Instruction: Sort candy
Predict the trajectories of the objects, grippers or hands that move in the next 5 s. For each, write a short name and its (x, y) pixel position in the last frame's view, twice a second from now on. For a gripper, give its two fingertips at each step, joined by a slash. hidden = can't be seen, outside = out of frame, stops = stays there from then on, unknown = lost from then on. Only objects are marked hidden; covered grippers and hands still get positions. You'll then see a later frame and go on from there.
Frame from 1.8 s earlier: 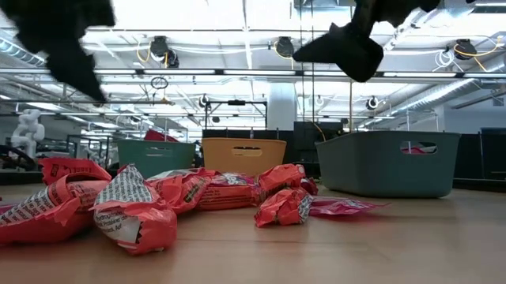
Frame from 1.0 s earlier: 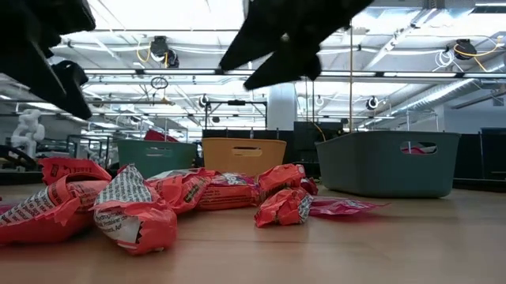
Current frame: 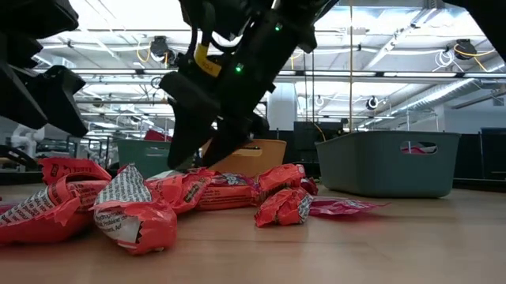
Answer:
red Skittles packet: hidden hidden hidden hidden hidden hidden hidden hidden hidden (218, 35) (184, 57)
robot's left gripper: (84, 135)/(41, 127) (76, 156)/(17, 146) (79, 154)/(21, 147) stops
robot's right gripper: (174, 165)/(205, 166) (177, 176)/(205, 174) (178, 185)/(204, 181) (188, 154)/(198, 153) (191, 144)/(191, 144) (186, 166)/(196, 164) (184, 175)/(195, 173) (195, 168)/(195, 168) (221, 59)/(221, 59) (235, 21)/(235, 21) (190, 40)/(190, 40)

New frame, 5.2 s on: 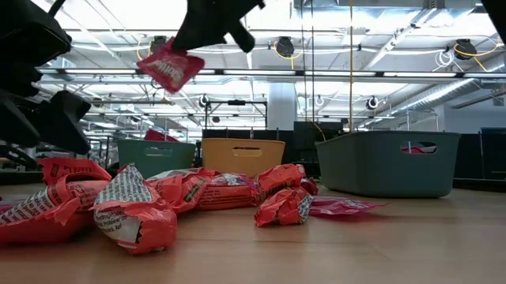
red Skittles packet: (170, 66) (143, 84) (151, 109) hidden hidden hidden hidden hidden hidden hidden hidden
robot's left gripper: (86, 151)/(33, 142) (100, 147)/(68, 137) (100, 148)/(68, 139) (99, 148)/(67, 139) (98, 149)/(66, 141) (80, 158)/(31, 147) stops
robot's right gripper: (175, 48)/(175, 48) (151, 68)/(151, 68) (159, 97)/(159, 97) (161, 101)/(167, 102) (181, 89)/(190, 91) (205, 88)/(212, 88) (253, 76)/(258, 70) (311, 46)/(315, 40) (329, 40)/(329, 54) (328, 83)/(328, 95) (317, 88)/(319, 101)

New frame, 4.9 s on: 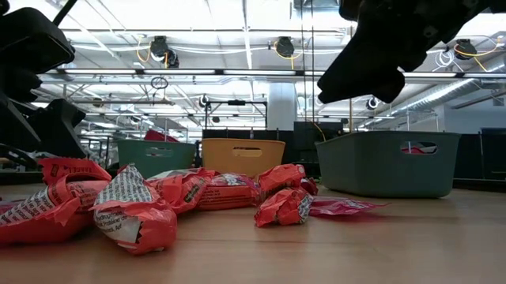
orange wrapped candy: (280, 181) (280, 181) (280, 181) (280, 181) (280, 181) (275, 180) (288, 156) (316, 117) (345, 78) (371, 110) hidden
orange wrapped candy: (284, 207) (284, 207) (284, 207) (284, 207) (284, 207) (276, 206) (270, 203) (268, 201) stops
pink candy packet: (342, 207) (342, 207) (342, 207) (342, 207) (342, 207) (339, 206) (335, 206) (332, 205) stops
robot's right gripper: (319, 88)/(321, 99) (311, 86)/(318, 109) (316, 88)/(318, 108) (301, 133)/(298, 147) (277, 133)/(266, 134) (286, 182)/(272, 171) (269, 182)/(268, 176) (271, 116)/(271, 117) (335, 67)/(336, 68) (359, 99)/(361, 100) (357, 97)/(363, 101)

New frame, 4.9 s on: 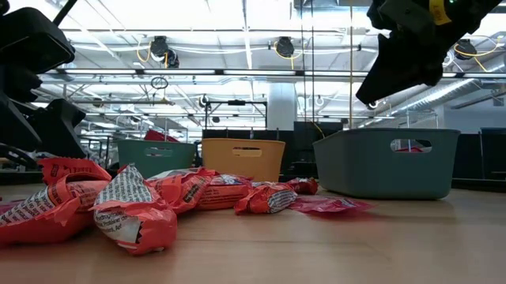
pink candy packet: hidden hidden hidden hidden hidden hidden hidden (20, 122) (103, 89) (181, 94) hidden
robot's left gripper: (80, 158)/(31, 147) (86, 141)/(38, 119) (117, 116)/(91, 98) (53, 124)/(37, 113) outside outside outside outside (124, 99)/(124, 98) (200, 98)/(201, 97) (246, 105)/(247, 105)
robot's right gripper: (358, 97)/(362, 101) (357, 94)/(363, 100) (350, 92)/(357, 98) (350, 94)/(356, 100) (347, 91)/(354, 98) (346, 89)/(353, 97) (344, 88)/(351, 95) (343, 86)/(350, 94) (340, 82)/(347, 91) stops

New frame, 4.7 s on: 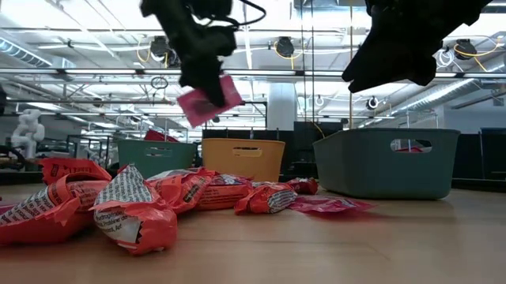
robot's left gripper: (222, 107)/(223, 107) (247, 106)/(248, 106) (244, 108)/(249, 106) (232, 109)/(237, 107) (178, 87)/(182, 84) (150, 68)/(153, 63) (154, 82)/(157, 77) (151, 83)/(155, 82) (149, 97)/(156, 96) (185, 88)/(197, 80) (192, 149)/(204, 155)

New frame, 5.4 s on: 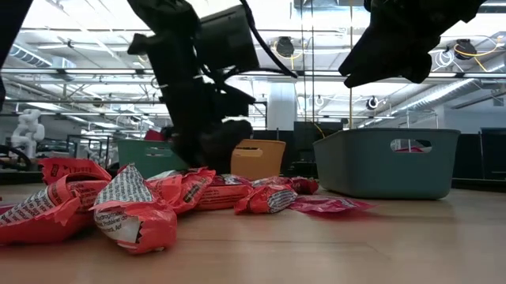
small red candy packet: hidden hidden (212, 144) (177, 87) (157, 75) (154, 81) (152, 83) (152, 83) (155, 83) hidden hidden
robot's left gripper: (208, 184)/(224, 192) (212, 190)/(216, 192) (201, 147)/(204, 147) (169, 87)/(170, 87) (150, 74)/(152, 74) (145, 83)/(148, 83) (145, 84)/(147, 84) (145, 84)/(147, 84) (148, 84)/(151, 84) (148, 83)/(156, 83) (149, 84)/(157, 83)

